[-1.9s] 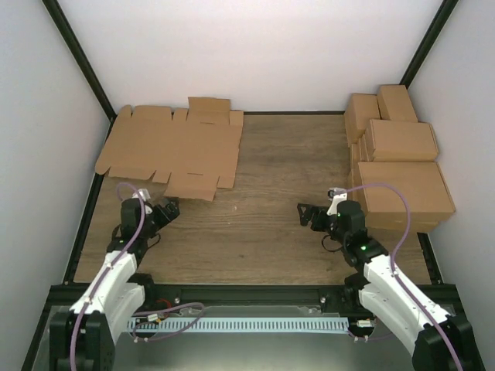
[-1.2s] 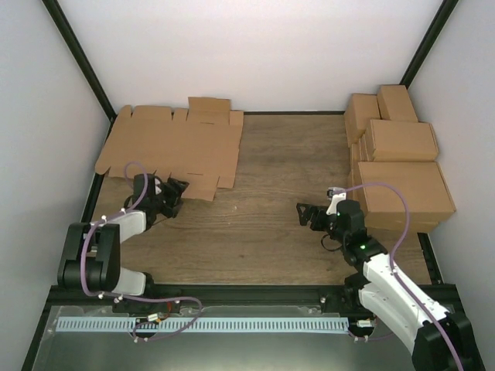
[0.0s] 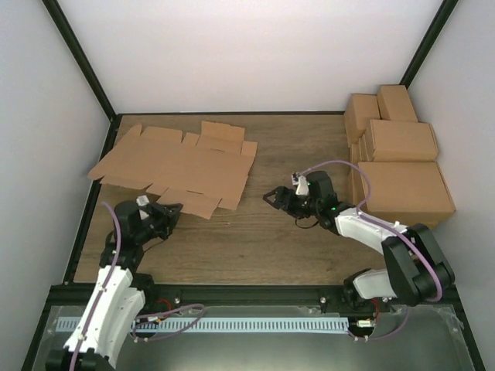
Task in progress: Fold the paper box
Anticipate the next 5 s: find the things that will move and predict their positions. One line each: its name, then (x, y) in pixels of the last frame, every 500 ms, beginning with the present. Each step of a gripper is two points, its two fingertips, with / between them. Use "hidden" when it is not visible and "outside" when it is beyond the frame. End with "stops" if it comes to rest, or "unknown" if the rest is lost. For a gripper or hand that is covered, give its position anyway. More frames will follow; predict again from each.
unfolded brown cardboard box: (179, 169) (180, 176) (180, 178) (180, 179) (190, 168) (220, 159) (240, 153) (242, 151) (240, 153) (239, 155) (236, 156)
robot's left gripper: (182, 207)/(182, 205) (182, 219)/(182, 218) (182, 220)/(182, 219) (182, 221)/(182, 216) (159, 177)/(170, 159) (153, 158)/(174, 147) (156, 172)/(180, 161) (168, 157)/(185, 149) (181, 150)/(193, 143) (201, 180)/(210, 176) (212, 201)/(226, 199)
robot's right gripper: (264, 197)/(279, 204) (247, 193)/(258, 203) (237, 192)/(245, 201) (238, 194)/(239, 195) (245, 175)/(245, 175) (274, 177)/(275, 177) (296, 170)/(297, 170) (295, 172)/(296, 172) (292, 175)/(292, 175) (294, 162)/(295, 162) (287, 160)/(288, 160)

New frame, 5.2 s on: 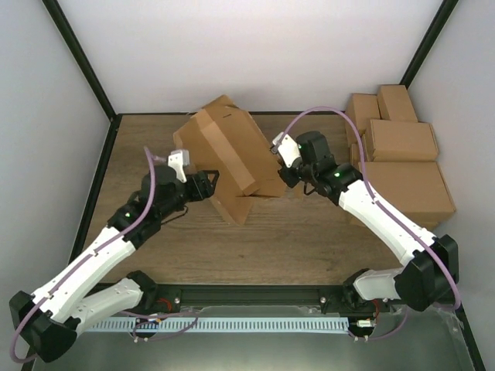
unfolded brown cardboard box: (231, 158) (228, 182) (229, 216) (238, 242) (236, 240) (233, 240) (231, 240) (230, 240) (235, 240) (240, 241) (244, 244)
robot's left gripper: (200, 176)/(219, 173) (150, 177)/(176, 164) (138, 149)/(167, 137) (160, 149)/(186, 140) (189, 180)/(210, 174) (196, 199)/(214, 193) (198, 200)/(214, 195) (200, 201)/(216, 197) (203, 201)/(216, 199) (214, 201)/(229, 201) (226, 209)/(245, 212)
robot's right gripper: (280, 161)/(280, 160) (289, 151)/(289, 150) (268, 165)/(268, 164) (249, 204)/(248, 202) (232, 206)/(229, 201) (230, 214)/(219, 186) (238, 203)/(237, 167) (249, 176)/(261, 145) (251, 143)/(264, 134) (252, 163)/(259, 159) (257, 192)/(263, 190)

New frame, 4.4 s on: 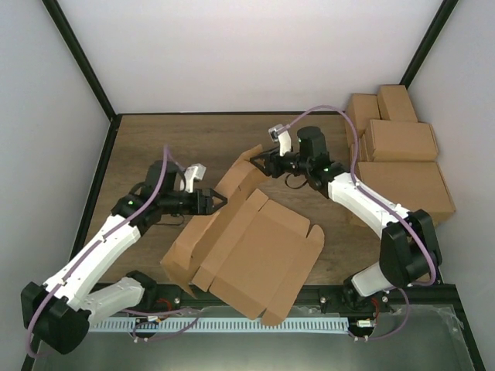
unfolded brown cardboard box: (239, 240) (243, 243) (247, 246) (250, 248) (249, 248) (249, 248) (250, 248) (251, 249) (257, 254) (261, 256) (262, 255)
robot's left gripper: (212, 201)/(226, 201) (225, 208)/(243, 212) (226, 208)/(245, 212) (224, 208)/(244, 212) (224, 208)/(244, 212) (224, 208)/(244, 212) (224, 207)/(244, 211) (223, 206)/(243, 210) (225, 211)/(245, 216) (229, 214)/(249, 221) (231, 215)/(250, 222)
robot's right gripper: (252, 159)/(259, 155) (257, 192)/(263, 189) (261, 190)/(269, 186) (264, 185)/(279, 178) (270, 177)/(285, 169) (265, 172)/(277, 162) (263, 171)/(264, 170) (262, 174)/(262, 173) (260, 193)/(262, 192) (257, 210)/(266, 204) (260, 213)/(271, 204)

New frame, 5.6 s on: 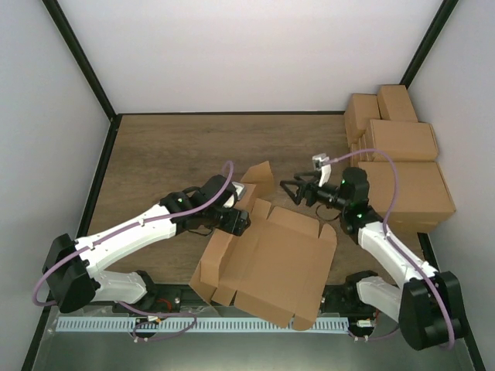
unfolded brown cardboard box: (263, 254) (265, 255) (266, 255) (264, 253) (262, 252) (259, 256) (259, 260) (265, 263) (269, 268) (266, 275) (263, 275)
robot's left gripper: (230, 216)/(250, 224) (234, 217)/(253, 225) (233, 215)/(253, 224) (233, 214)/(253, 223) (228, 204)/(248, 214) (226, 197)/(246, 208) (231, 200)/(250, 212) (236, 203)/(256, 216) (241, 205)/(268, 218) (241, 195)/(263, 200) (232, 211)/(249, 212)
robot's right gripper: (281, 183)/(295, 175) (284, 168)/(293, 166) (269, 176)/(277, 167) (267, 179)/(269, 175) (267, 175)/(268, 175) (266, 185)/(266, 185) (266, 196)/(276, 191) (269, 199)/(270, 199) (270, 204)/(271, 203) (269, 208)/(269, 208) (269, 210)/(270, 209)

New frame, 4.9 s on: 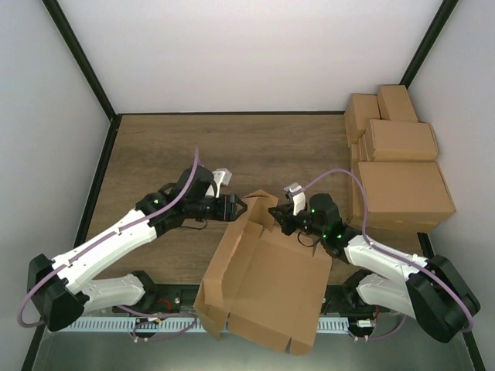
unfolded brown cardboard box: (263, 275) (265, 275) (266, 276) (268, 276) (269, 275) (267, 275) (267, 273) (266, 270) (266, 268) (266, 265) (266, 263)
robot's left gripper: (232, 206)/(247, 207) (240, 219)/(253, 220) (244, 219)/(255, 221) (243, 217)/(254, 219) (245, 214)/(256, 216) (247, 213)/(258, 216) (249, 214)/(261, 217) (247, 212)/(259, 213) (247, 212)/(259, 213) (238, 208)/(250, 209) (236, 207)/(248, 207)
robot's right gripper: (269, 210)/(270, 209) (269, 213)/(271, 211) (269, 216)/(271, 214) (274, 217)/(275, 216) (268, 227)/(271, 226) (264, 234)/(271, 229) (258, 236)/(264, 227) (255, 233)/(261, 223) (251, 229)/(258, 220) (255, 227)/(264, 216) (269, 213)/(280, 205)

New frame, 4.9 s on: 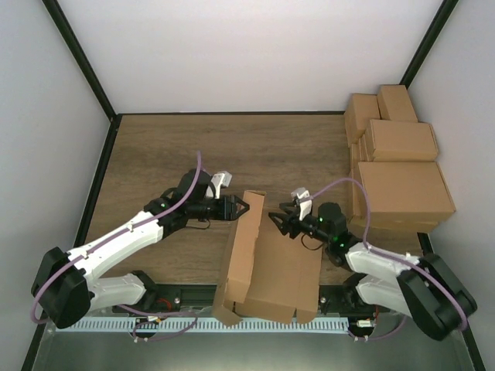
unfolded brown cardboard box: (266, 264) (267, 261) (265, 255) (265, 255) (256, 256) (249, 253) (247, 249) (248, 245) stops
robot's left gripper: (236, 207)/(248, 207) (233, 207)/(245, 207) (230, 202)/(240, 202) (231, 203)/(241, 203) (223, 202)/(237, 203) (213, 203)/(232, 204) (212, 202)/(232, 203) (219, 206)/(236, 207) stops
robot's right gripper: (269, 214)/(280, 205) (254, 209)/(263, 198) (240, 208)/(245, 197) (232, 203)/(236, 195) (237, 198)/(239, 195) (252, 197)/(254, 195) (263, 198)/(272, 193) (262, 194)/(264, 193) (261, 195)/(267, 191) (258, 197)/(267, 192) (262, 190)/(263, 190)

